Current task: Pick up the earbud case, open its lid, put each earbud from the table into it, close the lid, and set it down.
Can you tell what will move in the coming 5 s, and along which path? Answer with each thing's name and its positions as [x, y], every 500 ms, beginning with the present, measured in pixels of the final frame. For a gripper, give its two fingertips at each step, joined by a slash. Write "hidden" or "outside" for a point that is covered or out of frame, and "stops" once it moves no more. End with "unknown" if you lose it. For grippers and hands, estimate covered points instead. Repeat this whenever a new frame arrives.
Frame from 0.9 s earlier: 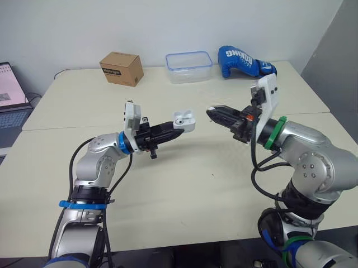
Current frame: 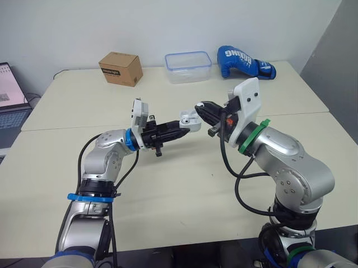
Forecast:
white earbud case: [190, 122] [193, 120] [195, 117] [196, 115] [195, 114] [194, 116] [193, 120] [192, 124] [191, 125] [187, 127] [185, 139]
white earbud: [200, 105] [200, 109] [201, 109] [201, 109] hidden [199, 117] [198, 119] [198, 122] hidden hidden hidden
white earbud: [185, 121] [188, 119] [190, 116] [191, 114] [191, 113] [188, 115] [187, 119] [187, 123] hidden hidden hidden
left gripper: [190, 130]/[187, 123] [193, 128]/[189, 121] [195, 125]/[191, 119] [197, 123]/[192, 117] [196, 122]/[192, 115] [194, 125]/[190, 118] [192, 129]/[189, 122] [192, 132]/[189, 125] [191, 132]/[188, 125] [187, 132]/[184, 126] [185, 142]/[183, 138]
right gripper: [195, 107]/[201, 102] [195, 110]/[201, 106] [196, 110]/[202, 106] [197, 110]/[203, 104] [194, 107]/[207, 97] [203, 106]/[211, 99] [204, 109]/[205, 106] [193, 112]/[195, 110] [194, 115]/[195, 113] [201, 118]/[203, 116] [212, 129]/[213, 127]

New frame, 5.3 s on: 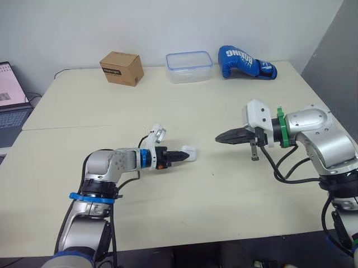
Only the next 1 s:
left gripper: [190, 155]/[187, 152] [180, 157]/[178, 155] [171, 159]/[168, 157]
right gripper: [215, 140]/[216, 138] [219, 145]/[219, 143] [222, 150]/[223, 148]

